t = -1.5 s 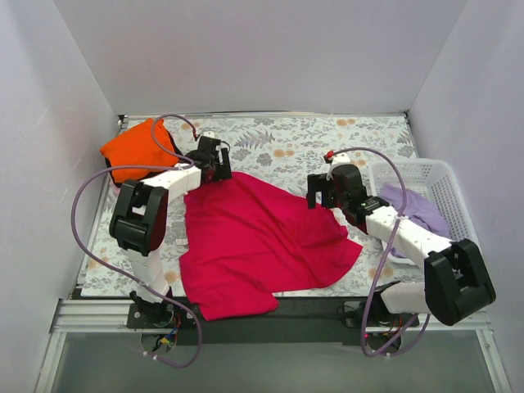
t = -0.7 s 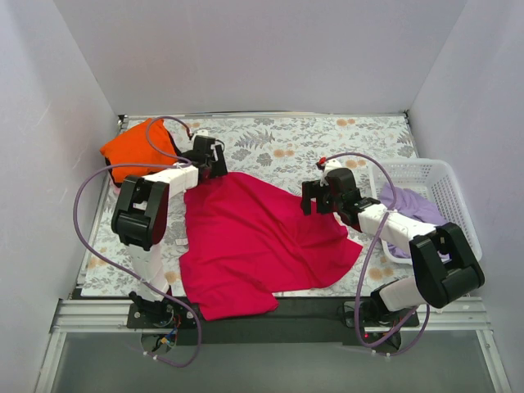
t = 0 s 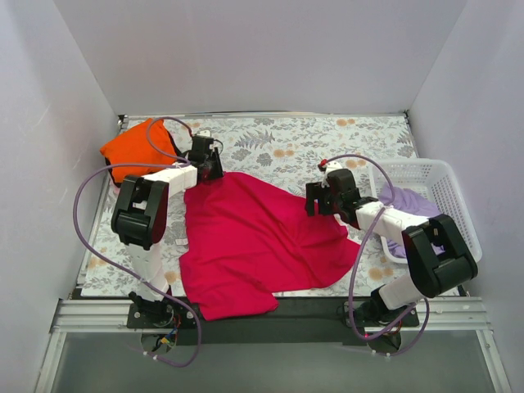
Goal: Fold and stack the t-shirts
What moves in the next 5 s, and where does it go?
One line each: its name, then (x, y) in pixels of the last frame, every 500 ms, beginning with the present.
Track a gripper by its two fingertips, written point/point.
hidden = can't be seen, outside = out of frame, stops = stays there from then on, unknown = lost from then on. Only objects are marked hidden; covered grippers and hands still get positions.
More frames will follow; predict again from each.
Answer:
robot's left gripper: (214, 174)/(220, 172) (219, 172)/(219, 172) (216, 159)/(216, 159) (215, 164)/(215, 164) (214, 170)/(214, 170) stops
robot's right gripper: (307, 207)/(323, 204) (315, 209)/(315, 209) (300, 197)/(300, 197) (291, 214)/(306, 205) (302, 208)/(315, 204) (298, 212)/(309, 208) (306, 211)/(306, 211) (308, 207)/(308, 207) (295, 222)/(314, 214) (310, 210)/(327, 207) (315, 215)/(327, 213)

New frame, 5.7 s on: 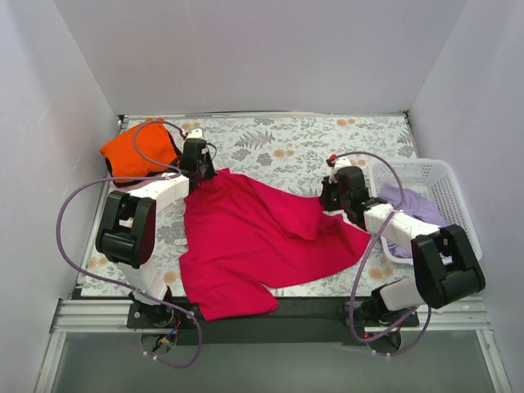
red t-shirt: (256, 242) (263, 232) (264, 233) (264, 237) (263, 237) (263, 237) (263, 237) (263, 237) (263, 237) (263, 236) (263, 231)
robot's left gripper: (212, 169)/(212, 169) (205, 166)/(226, 161) (197, 181)/(218, 176) (217, 190)/(217, 190) (215, 166)/(225, 163) (211, 179)/(221, 176) (209, 174)/(218, 172) (213, 175)/(222, 173) (219, 174)/(220, 174) (217, 169)/(217, 169) (208, 144)/(208, 144)
robot's right gripper: (320, 198)/(320, 198) (348, 170)/(348, 170) (359, 171)/(359, 171) (360, 173)/(360, 173) (358, 174)/(358, 174) (356, 174)/(356, 174) (354, 174)/(354, 174) (353, 174)/(353, 174) (352, 175)/(352, 175) (352, 174)/(352, 174) (353, 162)/(353, 162)

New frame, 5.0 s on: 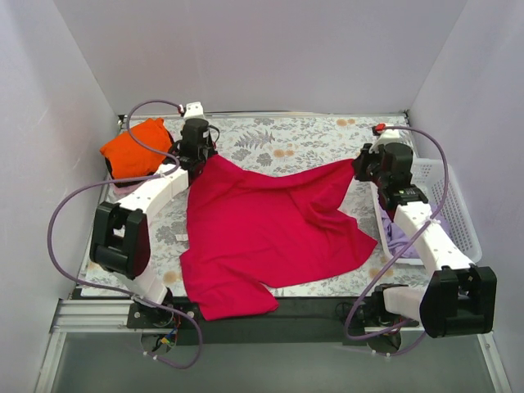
red t-shirt: (263, 231) (269, 210) (270, 191) (279, 203) (271, 224) (264, 230) (276, 232) (271, 221) (267, 210) stops
robot's left gripper: (208, 143)/(208, 143) (192, 118)/(192, 118) (168, 96)/(168, 96) (136, 89)/(136, 89) (102, 106)/(102, 106) (178, 93)/(178, 93) (206, 137)/(206, 137) (198, 104)/(203, 102) (188, 124)/(211, 116) (216, 170)/(238, 166) (222, 182)/(243, 178)
robot's right gripper: (353, 161)/(353, 161) (367, 126)/(367, 126) (394, 120)/(394, 120) (427, 129)/(427, 129) (455, 144)/(455, 144) (399, 123)/(399, 123) (348, 148)/(348, 148) (351, 128)/(351, 128) (340, 130)/(365, 131) (321, 171)/(346, 168) (318, 193)/(341, 191)

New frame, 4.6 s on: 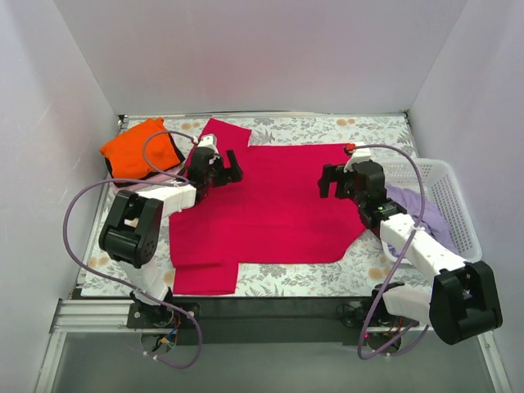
robot's left gripper: (220, 176)/(242, 172) (222, 181)/(243, 176) (219, 142)/(241, 137) (214, 127)/(235, 125) (218, 125)/(239, 126) (216, 132)/(237, 131) (204, 133)/(225, 129) (226, 129)/(246, 130) (224, 129)/(245, 129) (237, 123)/(256, 127) (239, 130)/(250, 132)
robot's right gripper: (320, 181)/(344, 178) (317, 198)/(341, 196) (314, 162)/(337, 161) (317, 149)/(338, 150) (319, 148)/(340, 149) (322, 144)/(342, 146) (327, 141)/(347, 144) (328, 136)/(348, 139) (325, 139)/(345, 142) (328, 138)/(347, 140) (328, 135)/(347, 138)

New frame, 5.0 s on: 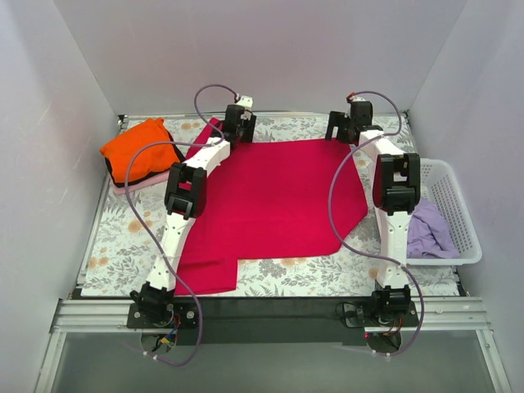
red t-shirt: (263, 204) (263, 204) (263, 204) (263, 203) (263, 204) (262, 208) (261, 211) (260, 214) stops
robot's left gripper: (239, 130)/(250, 132) (242, 132)/(242, 132) (234, 119)/(234, 119) (231, 120)/(231, 120) (226, 131)/(226, 131) (220, 138)/(220, 138) (215, 154)/(215, 154) (215, 160)/(215, 160) (212, 174)/(233, 169) (218, 158)/(239, 154) (216, 173)/(232, 171)
robot's right gripper: (328, 135)/(347, 137) (327, 134)/(347, 137) (330, 135)/(349, 139) (338, 138)/(340, 139) (342, 148)/(342, 148) (346, 152)/(346, 152) (348, 157)/(348, 157) (350, 162)/(350, 162) (343, 167)/(356, 168) (339, 168)/(352, 169) (324, 178)/(337, 177)

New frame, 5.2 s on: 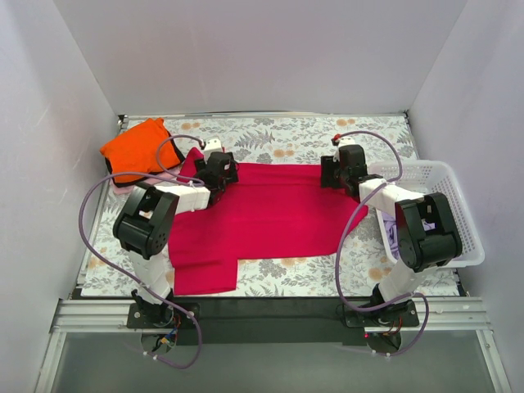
robot's left gripper: (213, 174)/(229, 170) (217, 172)/(218, 171) (215, 176)/(215, 176) (216, 173)/(216, 173) (217, 175)/(217, 175) (217, 176)/(217, 176) (217, 178)/(217, 178) stops
robot's right gripper: (322, 178)/(335, 178) (320, 180)/(333, 178) (311, 184)/(324, 182) (305, 181)/(315, 179) (311, 179)/(312, 179) (313, 181)/(313, 181) (318, 183)/(327, 182) (341, 191)/(354, 190) (348, 195)/(360, 195) (350, 191)/(357, 191) (354, 191)/(354, 191)

